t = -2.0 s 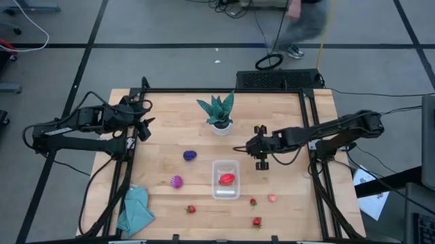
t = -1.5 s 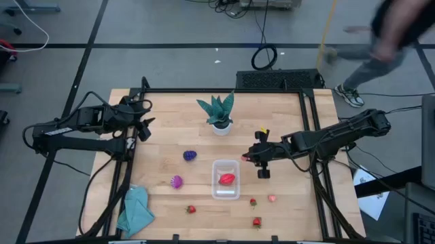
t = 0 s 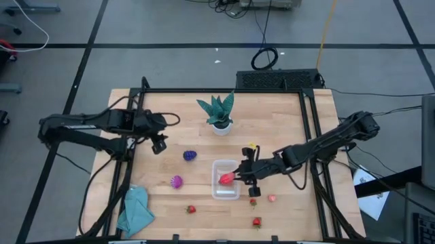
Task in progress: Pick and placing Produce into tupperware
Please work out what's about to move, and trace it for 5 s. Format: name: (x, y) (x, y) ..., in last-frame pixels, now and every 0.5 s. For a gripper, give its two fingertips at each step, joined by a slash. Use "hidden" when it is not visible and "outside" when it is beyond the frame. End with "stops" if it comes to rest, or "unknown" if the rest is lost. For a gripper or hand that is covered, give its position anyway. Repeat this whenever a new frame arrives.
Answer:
small pink fruit piece: (231, 176) (230, 177) (229, 178) (228, 180) (229, 184) (231, 189) (230, 191) (230, 192) (230, 192) (230, 192) hidden
robot's left gripper: (165, 130)/(168, 137) (168, 134)/(171, 142) (168, 134)/(171, 142) (168, 133)/(171, 141) (169, 133)/(171, 141) (169, 133)/(171, 141) (169, 133)/(171, 141) (169, 132)/(171, 140) (168, 132)/(171, 140) (169, 132)/(171, 140) (170, 137)/(172, 146)
robot's right gripper: (233, 178)/(233, 173) (226, 174)/(227, 170) (233, 178)/(233, 173) (232, 180)/(232, 175) (229, 185)/(229, 181) (233, 192)/(233, 188) (232, 194)/(232, 190) (232, 194)/(231, 190) (232, 195)/(232, 188) (227, 196)/(226, 189) (219, 196)/(216, 189)

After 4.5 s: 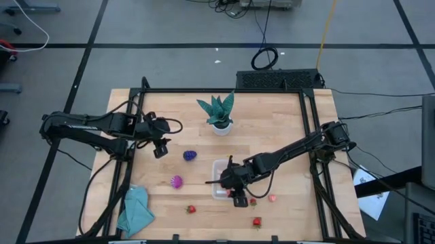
robot's left gripper: (169, 132)/(171, 140) (170, 137)/(172, 146) (180, 148)/(181, 157) (188, 145)/(189, 154) (190, 147)/(192, 154) (188, 147)/(192, 158) (186, 148)/(191, 160) (187, 150)/(191, 162) (187, 151)/(191, 160) (188, 151)/(190, 160) (189, 148)/(192, 160)
robot's right gripper: (227, 196)/(226, 189) (219, 196)/(216, 189) (218, 189)/(215, 181) (228, 172)/(225, 163) (233, 172)/(230, 163) stops

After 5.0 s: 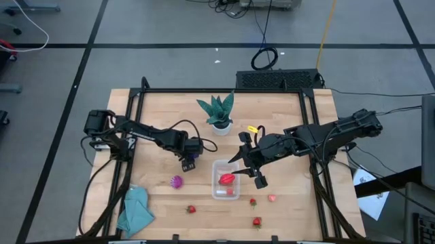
dark blue grape bunch: (193, 156) (193, 156) (193, 156) (193, 156) (193, 156) hidden hidden hidden (203, 177) (208, 175) (218, 168)
robot's left gripper: (189, 148)/(192, 160) (192, 148)/(194, 160) (192, 148)/(194, 160) (192, 149)/(194, 160) (192, 150)/(194, 161) (192, 151)/(194, 161) (192, 151)/(194, 161) (193, 150)/(195, 160) (204, 170)/(203, 181) (211, 170)/(209, 183) (219, 159)/(218, 172)
robot's right gripper: (232, 172)/(229, 163) (232, 172)/(229, 163) (231, 172)/(229, 163) (231, 172)/(229, 163) (231, 172)/(229, 163) (231, 172)/(228, 163) (231, 172)/(228, 163) (230, 172)/(228, 163) (230, 172)/(227, 162) (230, 162)/(229, 152) (251, 128)/(252, 118)

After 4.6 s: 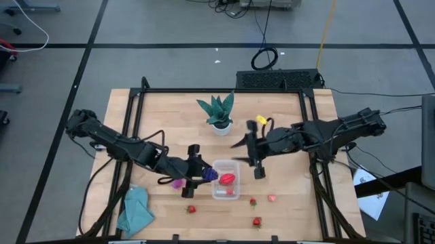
dark blue grape bunch: (210, 174) (220, 166) hidden hidden hidden hidden hidden hidden hidden hidden (222, 175)
robot's left gripper: (213, 167)/(211, 181) (220, 158)/(220, 171) (224, 166)/(224, 178) (224, 168)/(224, 179) (224, 169)/(224, 180) (225, 170)/(225, 181) (224, 170)/(224, 181) (224, 171)/(224, 182) (224, 170)/(224, 183) (224, 165)/(225, 179) (198, 161)/(200, 176)
robot's right gripper: (232, 156)/(231, 146) (255, 125)/(257, 115) (258, 125)/(260, 115) (258, 125)/(260, 115) (259, 126)/(260, 116) (257, 129)/(258, 119) stops

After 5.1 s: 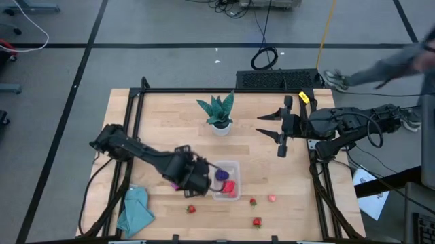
robot's left gripper: (192, 162)/(195, 178) (176, 175)/(181, 189) (176, 182)/(182, 195) (174, 178)/(180, 191) (174, 177)/(180, 190) (173, 177)/(179, 189) (173, 179)/(179, 192) (174, 178)/(180, 190) (174, 179)/(180, 191) (174, 179)/(180, 191) (178, 179)/(183, 189)

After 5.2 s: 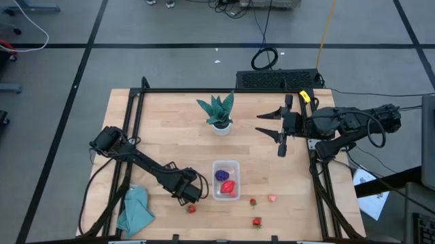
robot's left gripper: (178, 178)/(183, 189) (179, 178)/(184, 189) (183, 175)/(189, 186) (208, 162)/(212, 175) (222, 159)/(224, 172) (227, 161)/(229, 174) (230, 162)/(232, 175) stops

